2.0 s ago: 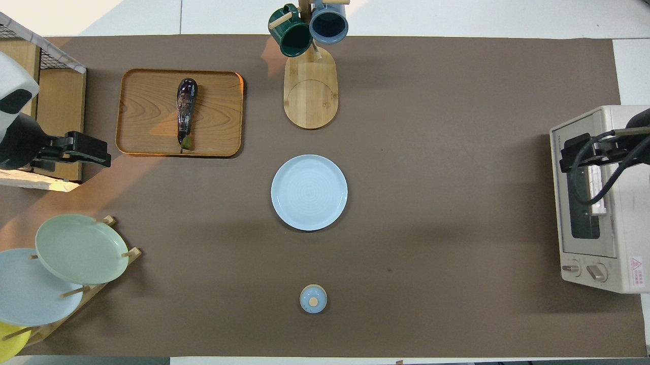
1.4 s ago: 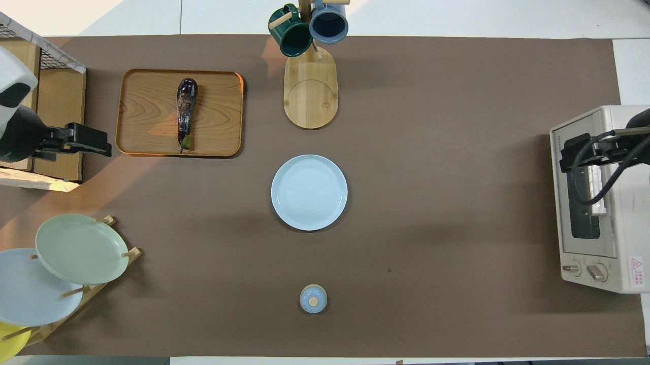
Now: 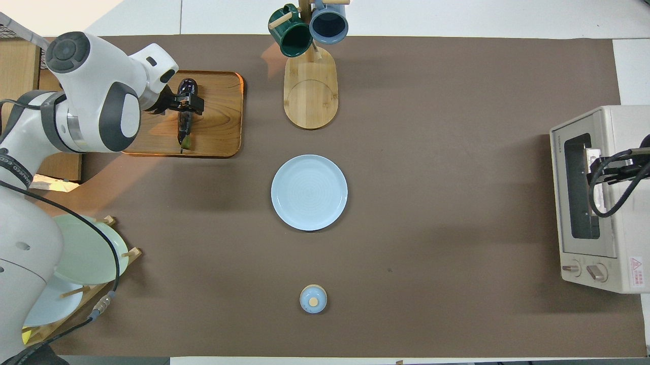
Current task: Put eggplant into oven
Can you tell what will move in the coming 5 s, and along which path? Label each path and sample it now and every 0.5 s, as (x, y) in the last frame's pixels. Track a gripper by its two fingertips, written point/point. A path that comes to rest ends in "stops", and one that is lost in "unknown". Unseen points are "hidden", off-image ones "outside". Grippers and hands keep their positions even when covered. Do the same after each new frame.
dark purple eggplant: (186, 112) (186, 112) (187, 110) (197, 112) (249, 151) (297, 191) (303, 196) stops
oven door with glass window: (583, 185) (583, 185) (583, 185) (578, 185) (564, 185) (549, 187) (535, 189) (529, 190) stops
robot's left gripper: (197, 109)/(163, 109) (201, 114)/(168, 112) (194, 116)/(178, 115) (196, 112)/(184, 111) (258, 160)/(245, 159) (311, 199)/(299, 199) (310, 197)/(293, 197) (296, 177)/(260, 179) (225, 139)/(184, 142) (151, 133)/(108, 134) (130, 163)/(82, 162)
robot's right gripper: (609, 178)/(591, 179) (601, 176)/(601, 176) (604, 177)/(604, 177) (593, 176)/(592, 177) (565, 177)/(564, 177) (532, 176)/(531, 176) (500, 179)/(500, 179) (486, 182)/(486, 182) (462, 177)/(460, 177) (390, 175)/(372, 177) (300, 200)/(265, 200)

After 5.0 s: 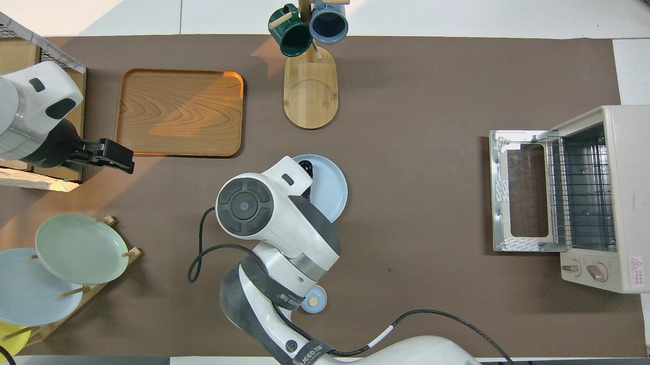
dark purple eggplant: (304, 195) (304, 195) (301, 196) (312, 199) (372, 166) hidden hidden hidden (569, 185) hidden hidden
light blue plate: (309, 192) (309, 192) (307, 193) (317, 197) (380, 167) hidden hidden (582, 188) (575, 188) hidden (579, 191)
robot's left gripper: (128, 166)/(79, 165) (120, 176)/(69, 175) (112, 160)/(60, 159) (108, 166)/(56, 166) (107, 173)/(54, 173) (105, 175)/(52, 175) (104, 175)/(51, 175) (96, 174)/(43, 175) stops
robot's right gripper: (293, 203)/(259, 203) (284, 196)/(259, 197) (281, 207)/(262, 209) (281, 202)/(279, 202) (338, 175)/(337, 175) (471, 186)/(470, 186) (543, 196)/(542, 196) (548, 201)/(544, 203) (539, 190)/(525, 195) (485, 182)/(485, 183) (479, 188)/(478, 188)

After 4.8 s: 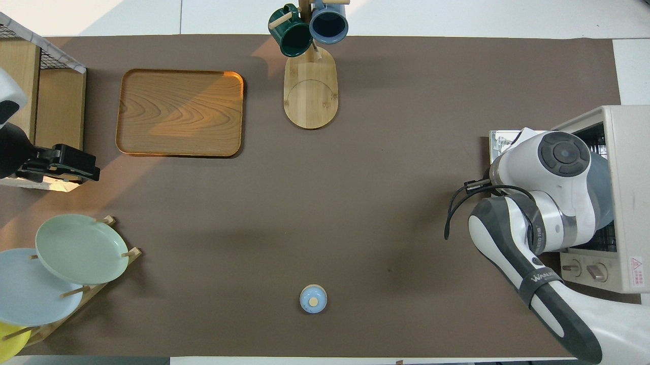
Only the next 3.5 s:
oven door with glass window: (527, 191) (527, 191) (528, 190) (553, 187) (575, 185) (583, 185) stops
robot's right gripper: (480, 187)/(480, 187) (482, 188)/(482, 188) (486, 188)/(486, 188) (535, 176)/(535, 176) (586, 182)/(585, 183) (602, 181)/(583, 189) (633, 164)/(579, 172) (625, 163)/(571, 170)

